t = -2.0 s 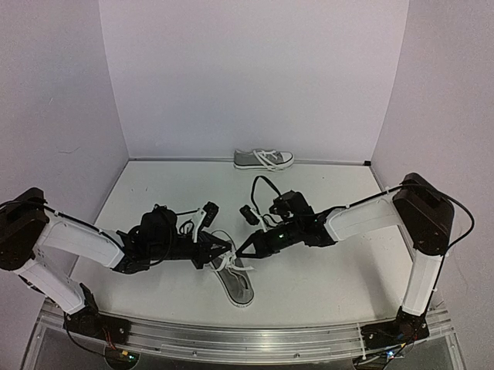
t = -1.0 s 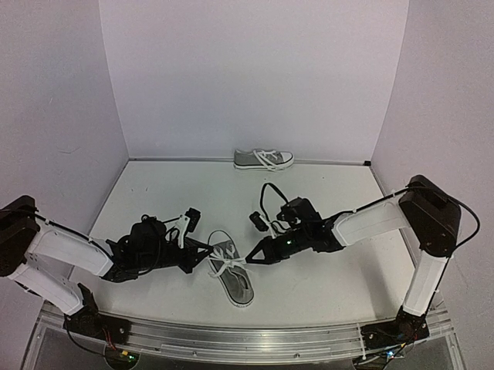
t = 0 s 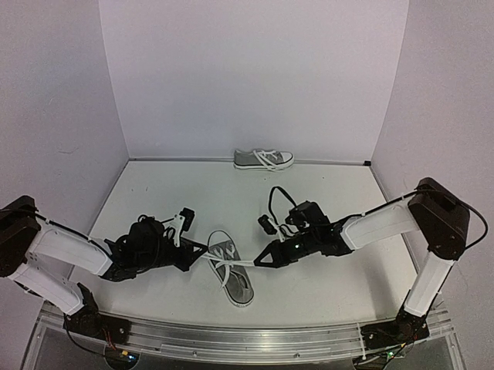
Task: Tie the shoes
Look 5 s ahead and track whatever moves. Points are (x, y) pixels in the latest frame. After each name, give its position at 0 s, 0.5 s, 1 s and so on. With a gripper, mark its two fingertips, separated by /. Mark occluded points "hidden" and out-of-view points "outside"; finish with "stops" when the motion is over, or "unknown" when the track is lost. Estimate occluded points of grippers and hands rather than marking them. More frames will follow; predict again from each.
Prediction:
left gripper: (208, 249)/(208, 247) (206, 246)/(206, 243) (204, 247)/(202, 242) (210, 269)/(204, 259) (219, 271)/(214, 263) (220, 269)/(217, 263) (219, 263)/(218, 262) (215, 261)/(215, 260) (211, 259)/(210, 258) (206, 258)/(205, 256) (203, 261)/(202, 259)
right gripper: (253, 264)/(253, 262) (253, 263)/(252, 260) (252, 258)/(251, 255) (248, 246)/(246, 242) (247, 258)/(245, 254) (245, 265)/(241, 262) (243, 265)/(239, 262) stops

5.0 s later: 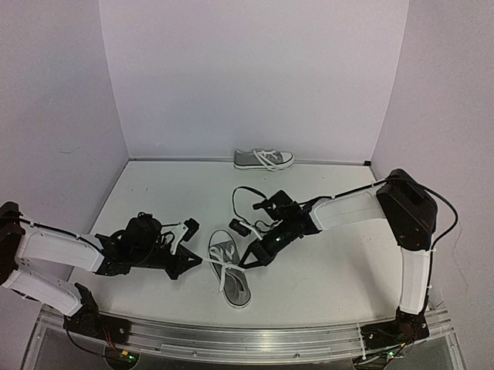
left gripper: (203, 261)/(202, 259) (207, 267)/(199, 258) (217, 256)/(215, 252) (226, 253)/(225, 250) (229, 249)/(229, 247) (225, 242)/(225, 240) (221, 243)/(221, 242) (218, 247)/(218, 245) (217, 240)/(217, 237) (227, 242)/(227, 239) (233, 258)/(233, 255)

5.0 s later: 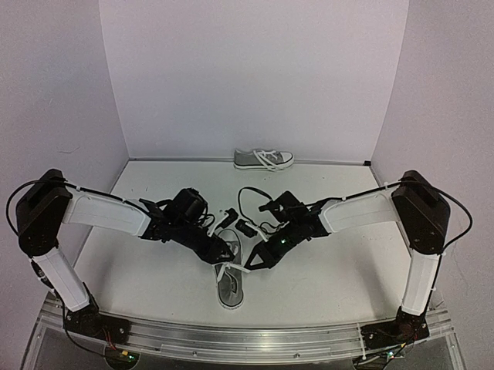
gray sneaker with white laces: (228, 269) (228, 269) (227, 268) (227, 268) (227, 268) (227, 268) (227, 268) (227, 268) (225, 257) (213, 218) (203, 196)
left gripper: (234, 259)/(234, 256) (230, 257)/(230, 255) (225, 253)/(225, 251) (223, 250)/(223, 248) (219, 237)/(220, 235) (210, 261)/(211, 259) (218, 271)/(218, 268) (231, 273)/(232, 268) (229, 259)/(229, 256) (212, 216)/(212, 213) (202, 190)/(202, 187)
right gripper: (249, 270)/(244, 267) (248, 270)/(244, 267) (247, 270)/(243, 267) (247, 269)/(243, 266) (244, 246)/(242, 242) (242, 263)/(240, 259) (242, 266)/(241, 262) (248, 251)/(247, 247) (253, 246)/(251, 242) (256, 242)/(254, 238) (261, 229)/(260, 225)

